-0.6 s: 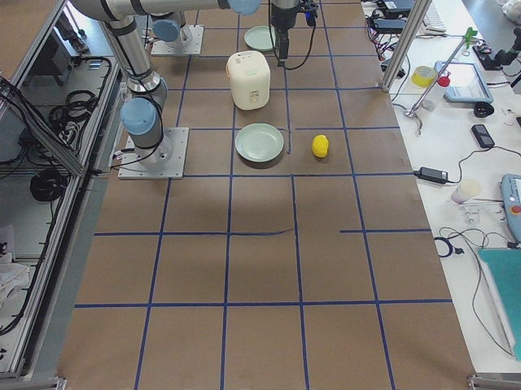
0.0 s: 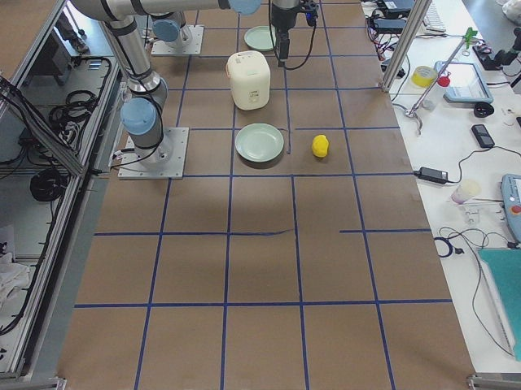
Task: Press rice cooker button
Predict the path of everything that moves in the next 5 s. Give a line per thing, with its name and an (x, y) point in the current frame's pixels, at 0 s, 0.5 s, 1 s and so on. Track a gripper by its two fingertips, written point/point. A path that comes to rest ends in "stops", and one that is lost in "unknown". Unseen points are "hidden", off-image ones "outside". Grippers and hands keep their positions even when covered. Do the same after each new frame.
black robot gripper: (280, 66)/(282, 66) (280, 66)/(282, 66) (280, 66)/(282, 66) (280, 66)/(282, 66) (273, 59)/(275, 59) (265, 56)/(268, 56) (257, 63)/(259, 63) (249, 69)/(252, 69) (251, 71)/(253, 71) stops

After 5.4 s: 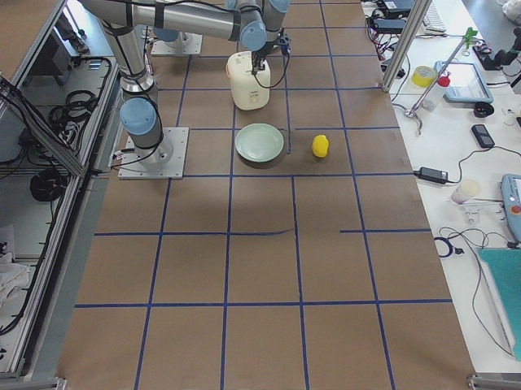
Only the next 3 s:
cream rice cooker: (248, 80) (248, 72) (248, 65) stops
black robot gripper: (252, 75)/(255, 75) (259, 57)/(261, 57) (265, 39)/(267, 39) (272, 44)/(274, 44) (279, 55)/(282, 55) (286, 66)/(289, 66) (287, 72)/(289, 72)

